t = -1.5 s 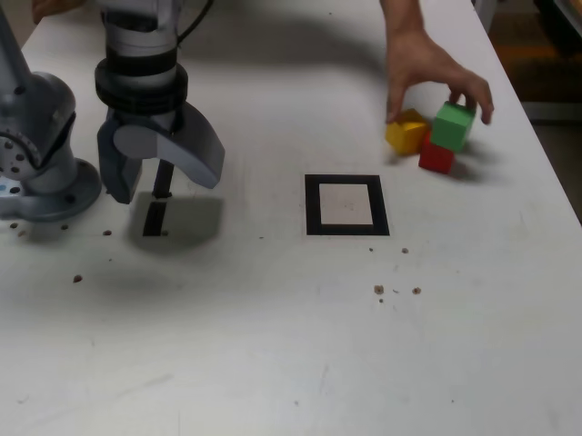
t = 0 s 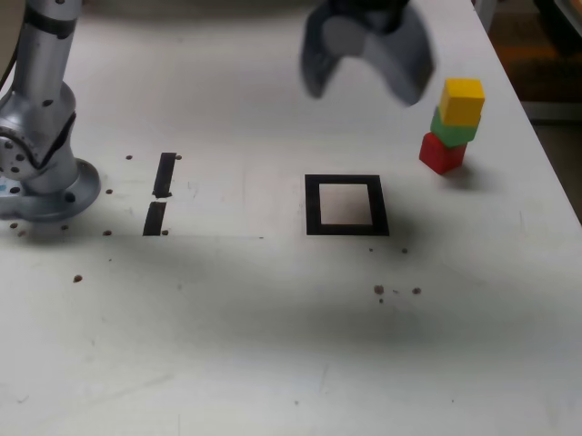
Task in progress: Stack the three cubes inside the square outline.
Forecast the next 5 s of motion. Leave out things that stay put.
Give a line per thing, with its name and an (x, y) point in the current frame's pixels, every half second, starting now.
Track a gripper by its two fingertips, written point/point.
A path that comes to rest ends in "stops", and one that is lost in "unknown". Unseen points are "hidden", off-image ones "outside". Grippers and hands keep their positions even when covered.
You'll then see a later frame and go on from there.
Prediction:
yellow cube: (461, 102) (461, 102) (461, 102) (459, 99) (452, 85) (444, 72) (382, 137) (344, 182) (299, 174) (260, 178) (245, 185)
green cube: (454, 125) (454, 125) (454, 125) (453, 124) (451, 120) (449, 115) stops
red cube: (442, 153) (442, 153) (442, 153) (441, 152) (438, 147) (435, 142) stops
gripper: (409, 121)/(329, 84) (550, 59)/(453, 49) (524, 93)/(439, 77) (501, 119)/(436, 104) (467, 111)/(438, 104) (457, 72)/(443, 69) (378, 116)/(366, 113) (340, 202)/(329, 199) (311, 184)/(300, 181) (263, 186)/(253, 184) (273, 202)/(233, 193)

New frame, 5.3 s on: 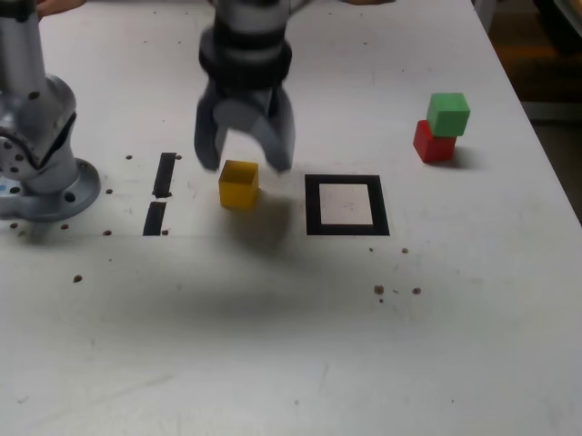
green cube: (448, 114) (448, 114) (448, 114) (448, 114) (448, 114) (429, 104) (396, 87) (362, 86) (327, 110) (300, 130) (303, 133)
red cube: (435, 141) (435, 141) (435, 141) (435, 141) (435, 141) (432, 140) (427, 137) stops
gripper: (302, 176)/(222, 158) (355, 120)/(274, 89) (469, 71)/(386, 58) (493, 82)/(415, 73) (487, 119)/(422, 107) (445, 125)/(418, 120) (429, 108)/(419, 106) (356, 85)/(347, 83) (301, 115)/(292, 113) (347, 134)/(284, 123) (379, 92)/(304, 76)

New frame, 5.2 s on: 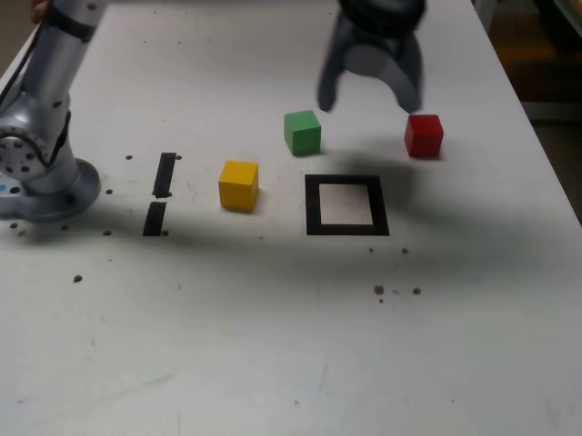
red cube: (424, 136) (424, 136) (424, 136) (414, 131) (400, 131) (375, 158) (350, 186) (342, 191) (345, 188) (345, 193) (346, 193)
gripper: (404, 121)/(333, 96) (482, 112)/(410, 98) (443, 139)/(400, 128) (426, 144)/(405, 139) (399, 126)/(388, 123) (341, 161)/(326, 159) (329, 188)/(316, 185) (340, 196)/(327, 193) (344, 195)/(330, 193) (378, 209)/(328, 199) (385, 172)/(301, 156)

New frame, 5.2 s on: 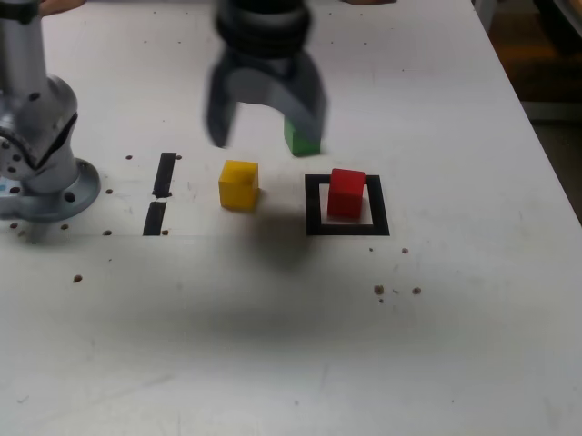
yellow cube: (239, 185) (239, 185) (237, 186) (243, 167) (271, 138) (345, 128) (345, 151) (345, 163) (346, 167) (349, 168) (354, 170)
gripper: (321, 153)/(236, 132) (270, 179)/(196, 159) (253, 203)/(221, 192) (237, 185)/(221, 179) (258, 146)/(241, 139) (346, 146)/(327, 141) (341, 162)/(324, 156) (344, 173)/(327, 167) (347, 179)/(328, 172) (360, 190)/(328, 177) (396, 183)/(318, 153)

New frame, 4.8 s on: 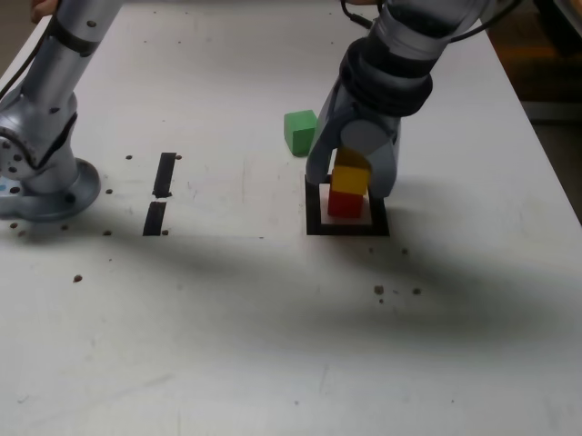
green cube: (303, 133) (303, 133) (303, 133) (299, 129) (295, 125) (314, 106) (346, 90) (348, 111) (349, 131) (356, 141) (357, 143)
gripper: (397, 200)/(324, 170) (371, 123)/(284, 99) (333, 95)/(257, 82) (332, 153)/(275, 145) (299, 142)/(277, 139) (302, 80)/(283, 79) (379, 91)/(356, 89) (350, 132)/(329, 127) (351, 142)/(330, 135) (398, 161)/(332, 140) (409, 157)/(325, 131)

